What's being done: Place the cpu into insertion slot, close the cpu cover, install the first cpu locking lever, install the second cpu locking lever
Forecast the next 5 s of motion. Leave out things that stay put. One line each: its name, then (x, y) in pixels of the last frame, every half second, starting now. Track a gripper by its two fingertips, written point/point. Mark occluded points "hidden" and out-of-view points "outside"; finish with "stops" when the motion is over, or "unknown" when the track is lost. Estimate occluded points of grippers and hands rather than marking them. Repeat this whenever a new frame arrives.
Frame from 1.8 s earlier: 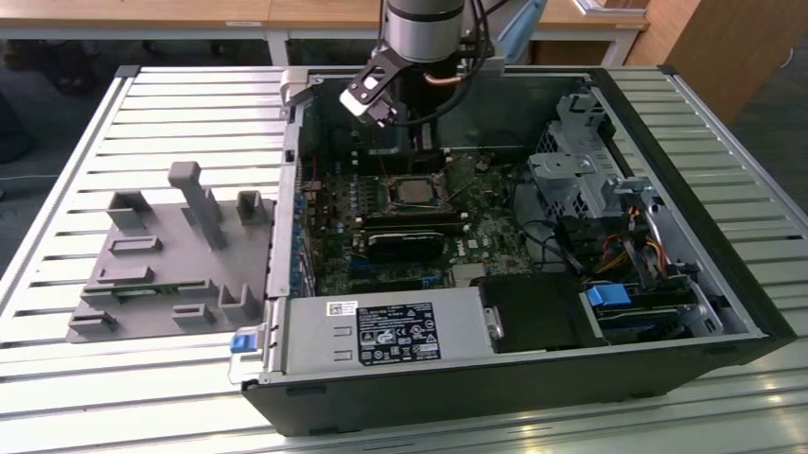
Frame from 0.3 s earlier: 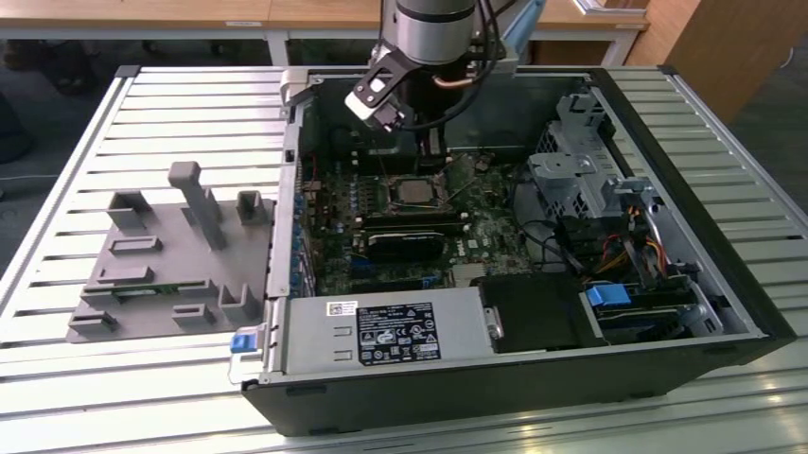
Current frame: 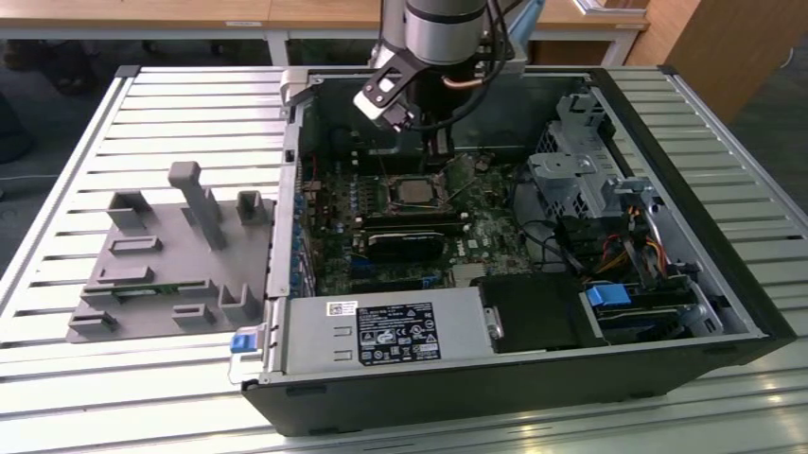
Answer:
gripper: (429, 181)/(429, 180) (430, 175)/(430, 174) (442, 174)/(441, 173) (449, 174)/(449, 173) (455, 174)/(455, 173) (459, 172)/(459, 171) (464, 170)/(464, 169) (469, 170)/(469, 169) (472, 170)/(472, 169) (477, 169)/(476, 168) (479, 169)/(478, 168)

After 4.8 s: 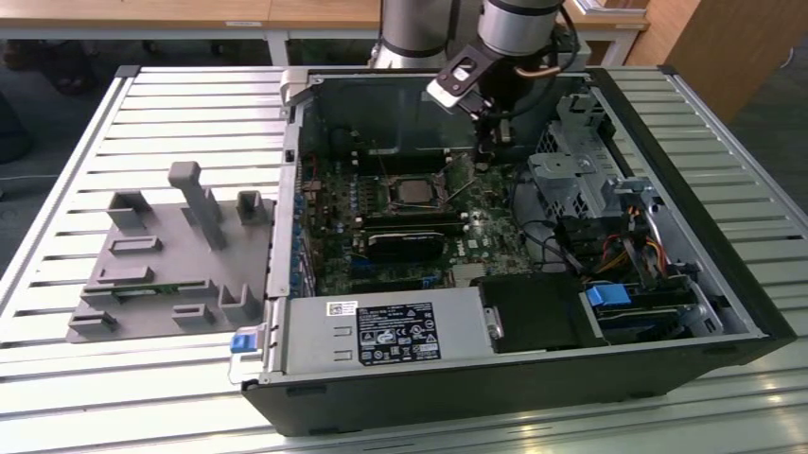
metal CPU socket cover: (460, 178) (460, 178) (459, 178) (458, 177) (457, 176) (457, 176) (456, 175) (451, 175) (446, 175) (441, 174) (436, 174)
gripper: (478, 169)/(478, 168) (480, 169)/(480, 168) (481, 169)/(481, 168) (481, 170)/(481, 169) (481, 173)/(480, 172) (480, 175)/(479, 174) (474, 176)/(473, 176) (466, 178)/(465, 177) (458, 179)/(458, 178) (453, 180)/(452, 179) (448, 182)/(448, 181)

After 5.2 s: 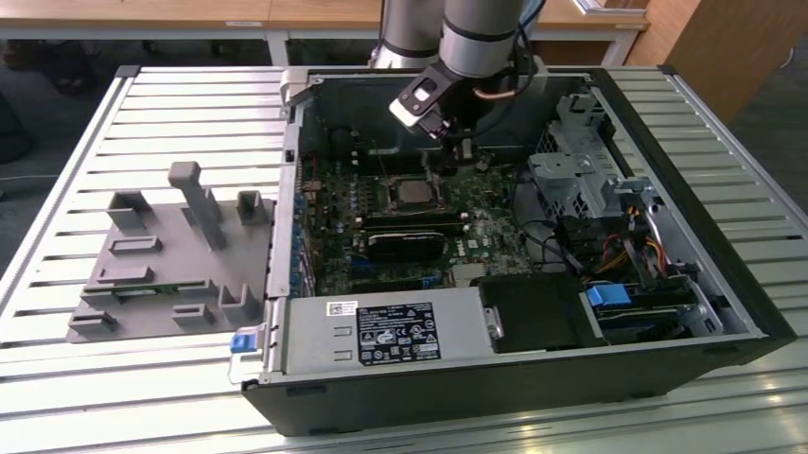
metal CPU socket cover: (434, 174) (431, 177) (427, 179) (423, 182) (419, 184) (416, 189) stops
gripper: (446, 183)/(446, 182) (440, 184)/(440, 183) (434, 185)/(433, 185) (428, 188)/(428, 187) (425, 192)/(424, 191) (417, 194)/(417, 193) (412, 194)/(412, 193) (408, 195)/(408, 194) stops

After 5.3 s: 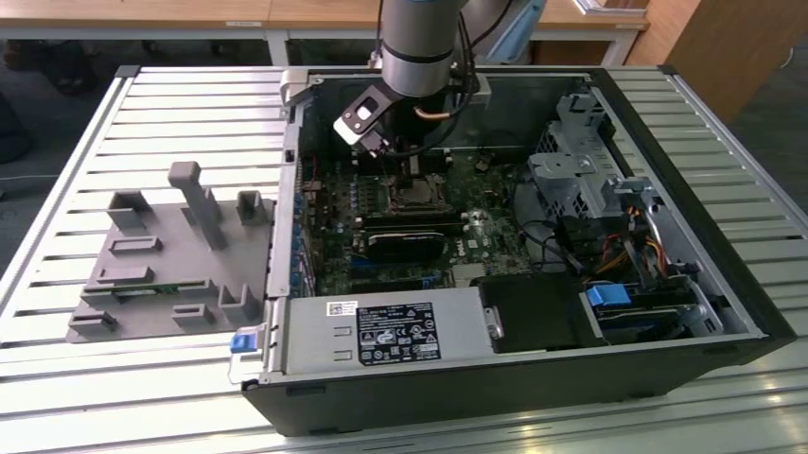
gripper: (403, 195)/(403, 194) (409, 194)/(408, 193) (411, 194)/(411, 193) (412, 194)/(412, 193) (412, 193)/(412, 193) (412, 193)/(412, 192) (412, 191)/(412, 190) (413, 187)/(413, 186) (414, 178)/(413, 178) (415, 169)/(415, 168) (415, 164)/(415, 163)

